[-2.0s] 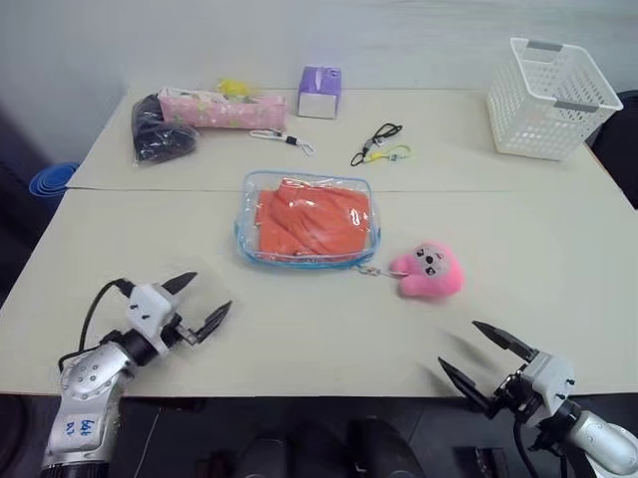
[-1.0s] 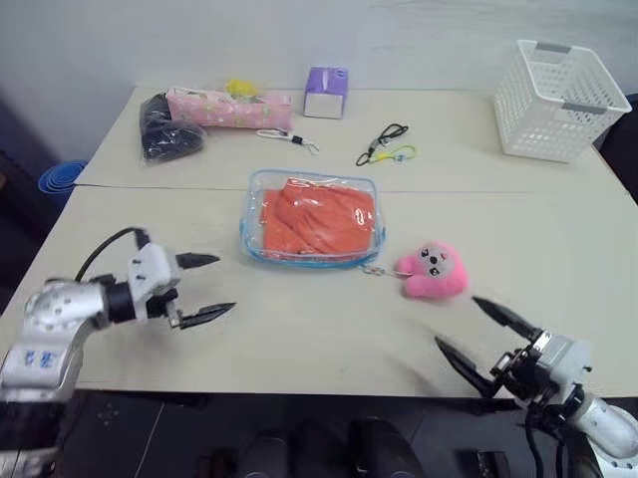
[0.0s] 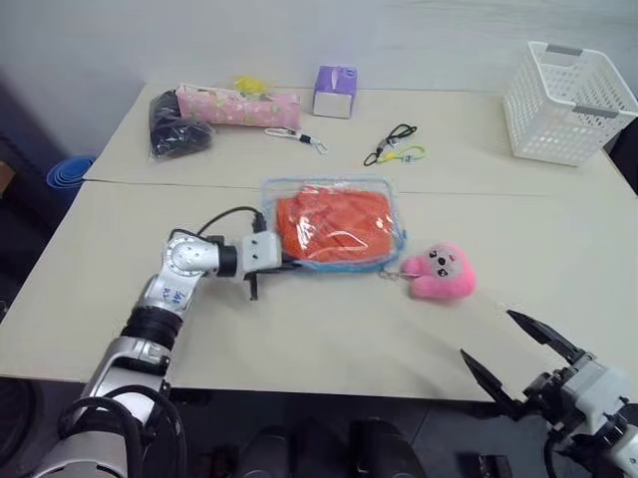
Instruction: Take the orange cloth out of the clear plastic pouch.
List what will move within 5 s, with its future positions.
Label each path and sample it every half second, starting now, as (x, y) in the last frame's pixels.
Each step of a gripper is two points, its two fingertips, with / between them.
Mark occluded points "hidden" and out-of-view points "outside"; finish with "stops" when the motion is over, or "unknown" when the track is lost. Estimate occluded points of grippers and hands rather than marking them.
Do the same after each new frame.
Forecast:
clear plastic pouch with blue trim: (333, 224) (375, 248) (394, 255) (412, 262) (409, 261) (406, 260) (404, 259) (401, 256) (399, 253) (400, 253) (408, 255)
orange cloth: (334, 225) (374, 247) (393, 255) (411, 263) (408, 262) (406, 261) (404, 259) (403, 256) (401, 252) (401, 253) (409, 255)
pink plush keychain toy: (441, 272) (480, 286) (503, 293) (524, 301) (490, 313) (455, 326) (435, 334) (435, 331) (434, 328) (449, 337) (451, 339)
left gripper: (300, 262)/(301, 266) (327, 272)/(327, 290) (336, 265)/(338, 301) (336, 263)/(337, 313) (332, 270)/(333, 319) (328, 277)/(329, 326) (330, 282)/(331, 331) (368, 288)/(370, 338) (407, 294)/(409, 345) (420, 318)/(420, 338) (372, 313)/(372, 321)
right gripper: (506, 311)/(460, 349) (534, 312)/(490, 343) (553, 300)/(512, 321) (558, 294)/(522, 308) (519, 297)/(495, 328) (479, 301)/(468, 349) (476, 295)/(470, 353) (471, 284)/(470, 315) (467, 272)/(470, 278) (465, 281)/(468, 287) (473, 282)/(476, 288)

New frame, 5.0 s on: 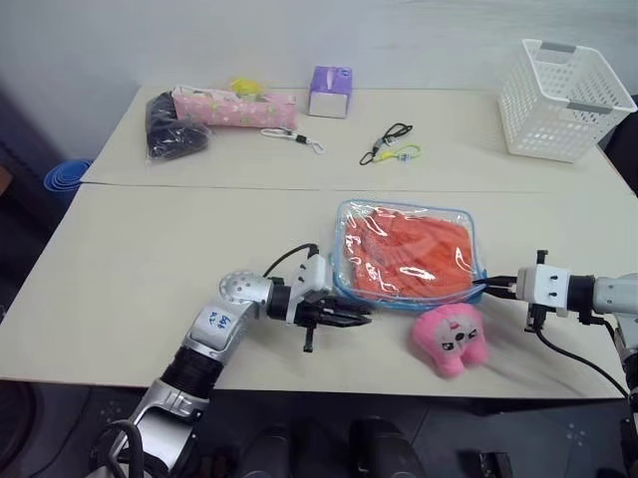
clear plastic pouch with blue trim: (408, 255) (408, 254) (409, 255) (417, 248) (411, 255) (404, 264) (398, 262) (405, 261) (404, 268) stops
orange cloth: (409, 255) (409, 255) (411, 254) (421, 247) (414, 256) (406, 267) (401, 264) (407, 265) stops
pink plush keychain toy: (451, 339) (449, 338) (461, 342) (320, 288) (281, 276) (257, 273) (250, 274) (257, 271) (258, 272) (259, 269) (263, 270)
left gripper: (372, 313)/(372, 321) (440, 322)/(439, 361) (461, 345)/(460, 349) (310, 286)/(309, 290) (262, 265)/(265, 289) (230, 251)/(236, 300) (350, 249)/(343, 295) (356, 264)/(356, 269) (351, 281)/(348, 295) (337, 278)/(333, 291) (341, 278)/(340, 283)
right gripper: (473, 282)/(476, 288) (473, 285)/(476, 290) (468, 290)/(471, 296) (475, 290)/(477, 295) (483, 291)/(480, 313) (494, 293)/(482, 338) (485, 316)/(454, 361) (492, 321)/(457, 364) (477, 324)/(445, 371) (487, 333)/(456, 382) (470, 316)/(438, 358)

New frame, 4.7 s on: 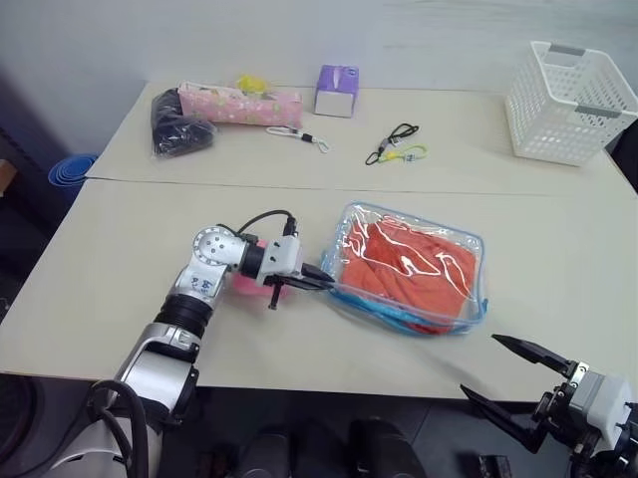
clear plastic pouch with blue trim: (407, 269) (409, 265) (411, 261) (390, 242) (384, 227) stops
orange cloth: (407, 272) (409, 268) (409, 262) (385, 242) (378, 230) (378, 234) (378, 238) (377, 237) (376, 236) (380, 251) (390, 280)
pink plush keychain toy: (259, 269) (266, 271) (273, 273) (270, 272) (268, 270) (266, 269) stops
left gripper: (336, 281)/(334, 287) (344, 276)/(343, 281) (351, 272)/(351, 277) (350, 269)/(350, 274) (348, 266)/(348, 271) (342, 263)/(342, 268) (336, 262)/(336, 266) (336, 262)/(336, 266) (335, 261)/(335, 265) (334, 257)/(334, 262) (333, 252)/(333, 256)
right gripper: (490, 336)/(460, 383) (456, 304)/(424, 341) (425, 276)/(395, 303) (398, 266)/(379, 287) (391, 265)/(382, 274) (404, 261)/(388, 276) (403, 261)/(386, 278) (389, 261)/(374, 274) (383, 260)/(369, 271) (384, 275)/(378, 280) (397, 295)/(392, 301)

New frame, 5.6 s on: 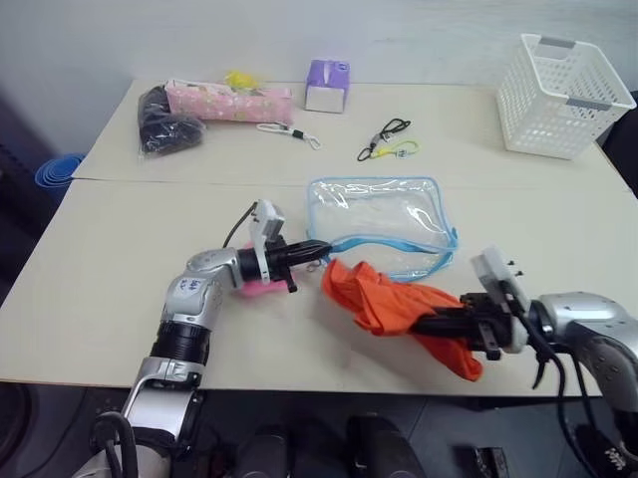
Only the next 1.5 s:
clear plastic pouch with blue trim: (381, 228) (367, 232) (358, 236) (354, 235)
orange cloth: (401, 315) (473, 281) (527, 257) (524, 263)
left gripper: (332, 245)/(332, 250) (319, 261)/(319, 266) (299, 260)/(301, 276) (233, 242)/(246, 281)
right gripper: (413, 320)/(410, 327) (506, 279)/(503, 285) (566, 259)/(552, 277) (563, 278)/(533, 320)

